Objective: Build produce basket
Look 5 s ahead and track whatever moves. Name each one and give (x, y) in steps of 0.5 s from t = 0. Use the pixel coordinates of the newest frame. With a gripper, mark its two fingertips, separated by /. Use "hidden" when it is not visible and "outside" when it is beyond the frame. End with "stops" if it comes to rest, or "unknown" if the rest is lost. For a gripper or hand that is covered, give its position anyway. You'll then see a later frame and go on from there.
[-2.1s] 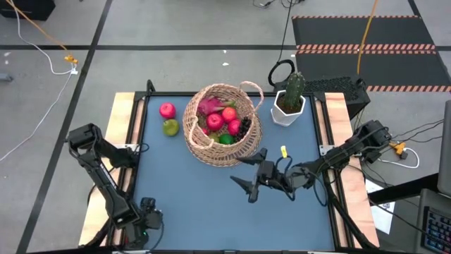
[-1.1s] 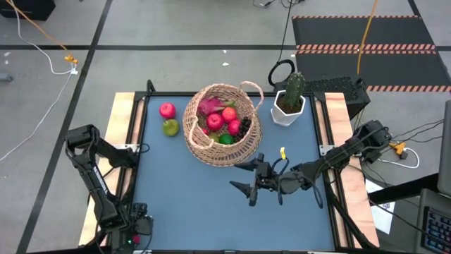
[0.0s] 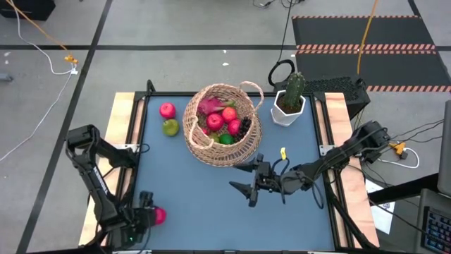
dark red apple: (157, 215) (190, 202) (206, 205) (209, 209) (211, 207) (214, 207) (215, 208) (216, 210) (220, 208) (223, 207) (222, 167)
robot's left gripper: (158, 209)/(154, 223) (189, 190)/(190, 205) (211, 199)/(209, 215) (211, 199)/(211, 214) (212, 198)/(212, 213) (217, 199)/(215, 214) (219, 200)/(216, 215) (218, 200)/(215, 217) (212, 191)/(213, 214) (197, 193)/(201, 211) (183, 180)/(191, 194)
robot's right gripper: (230, 181)/(233, 165) (224, 201)/(223, 183) (207, 218)/(206, 198) (206, 219)/(206, 199) (217, 222)/(218, 201) (212, 216)/(215, 197) (213, 216)/(215, 199) (214, 215)/(216, 201) (216, 219)/(218, 204) (223, 216)/(224, 200) (218, 188)/(224, 173)

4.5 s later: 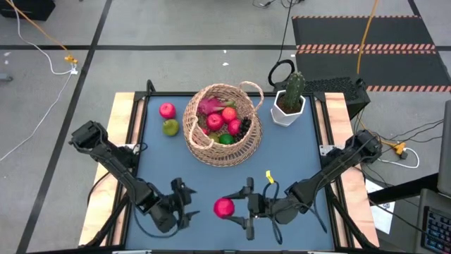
dark red apple: (223, 207) (222, 167) (221, 126) (221, 120) (222, 123) stops
robot's left gripper: (197, 193)/(201, 211) (183, 180)/(191, 194) (185, 171)/(194, 184) (185, 170)/(194, 183) (182, 167)/(192, 180) (170, 154)/(181, 165) (162, 138)/(174, 149) (163, 134)/(174, 145) (165, 132)/(177, 141) (162, 120)/(175, 129) (163, 115)/(176, 123)
robot's right gripper: (223, 216)/(224, 200) (218, 188)/(224, 173) (213, 130)/(222, 118) (216, 120)/(228, 107) (213, 137)/(225, 123) (248, 106)/(267, 96) (231, 140)/(234, 132) (231, 169)/(232, 162) (233, 189)/(233, 183) stops

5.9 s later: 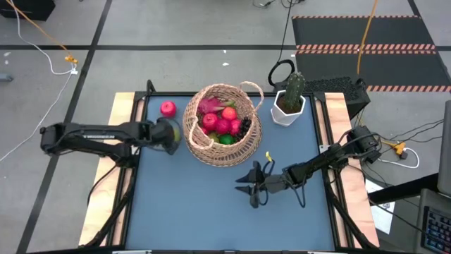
green pear: (173, 135) (184, 165) (196, 195) (200, 201) (203, 201) (197, 196) (193, 194) (190, 199) (193, 202) (199, 202) (207, 199)
robot's left gripper: (165, 133)/(172, 138) (189, 171)/(191, 179) (194, 192)/(192, 201) (197, 194)/(194, 204) (198, 194)/(195, 202) (193, 195)/(192, 202) (190, 181)/(191, 187) (189, 192)/(188, 199) (182, 185)/(183, 191) (193, 195)/(194, 201) (196, 193)/(197, 199)
robot's right gripper: (234, 187)/(235, 182) (224, 207)/(225, 201) (216, 221)/(217, 211) (207, 216)/(210, 195) (201, 209)/(202, 188) (204, 204)/(205, 188) (200, 203)/(202, 186) (201, 208)/(201, 190) (202, 210)/(201, 193) (202, 214)/(200, 195) (204, 204)/(205, 189)

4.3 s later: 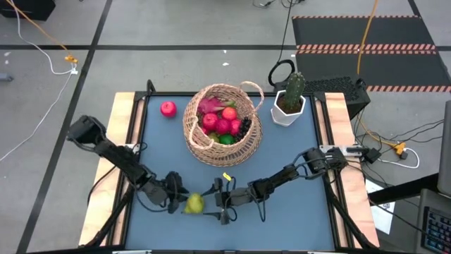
green pear: (194, 204) (206, 200) (209, 197) (221, 168) (227, 141) (232, 115) (231, 102) (229, 102) (229, 104) stops
bright red apple: (168, 109) (168, 109) (168, 109) (168, 109) (168, 109) (168, 109) (168, 109) (168, 107) (170, 104) (171, 101) (171, 100)
robot's left gripper: (188, 193)/(189, 199) (197, 194)/(198, 200) (192, 195)/(192, 201) (183, 187)/(183, 194) (168, 141)/(176, 150) (160, 128)/(172, 138) (160, 116)/(174, 124) (155, 108)/(170, 114) (160, 103)/(173, 108) (163, 105)/(173, 109) (164, 102)/(171, 103)
robot's right gripper: (202, 212)/(200, 195) (201, 207)/(202, 189) (204, 205)/(205, 189) (213, 180)/(215, 157) (216, 100)/(228, 84) (216, 93)/(225, 77) (214, 91)/(224, 76) (210, 107)/(219, 92) (212, 114)/(220, 98) stops

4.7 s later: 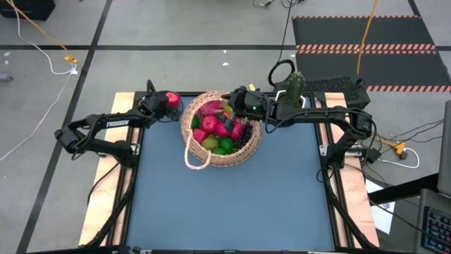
robot's left gripper: (164, 104)/(172, 107) (163, 94)/(171, 95) (171, 90)/(175, 91) (172, 93)/(175, 94) (169, 94)/(172, 95) (171, 94)/(174, 96) (175, 95)/(177, 96) (175, 94)/(175, 94) (175, 90)/(178, 92) (177, 93)/(180, 95) (176, 93)/(176, 93)

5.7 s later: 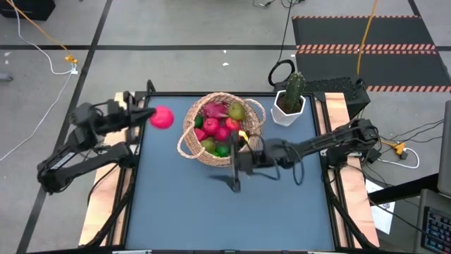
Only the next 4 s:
bright red apple: (161, 117) (174, 139) (193, 153) (198, 158) (199, 150) (208, 131) (222, 123) (217, 140) (212, 142)
robot's left gripper: (158, 109)/(158, 109) (170, 133)/(170, 133) (194, 153)/(194, 153) (202, 148)/(202, 148) (206, 139)/(206, 139) (178, 107)/(182, 114) (181, 126)/(183, 133) (171, 135)/(172, 139) (165, 131)/(166, 136)
robot's right gripper: (206, 177)/(206, 150) (202, 165)/(205, 140) (199, 163)/(198, 141) (201, 165)/(197, 144) (202, 164)/(197, 144) (204, 138)/(210, 120) (217, 126)/(228, 110) (245, 143)/(249, 122) (282, 152)/(280, 131)

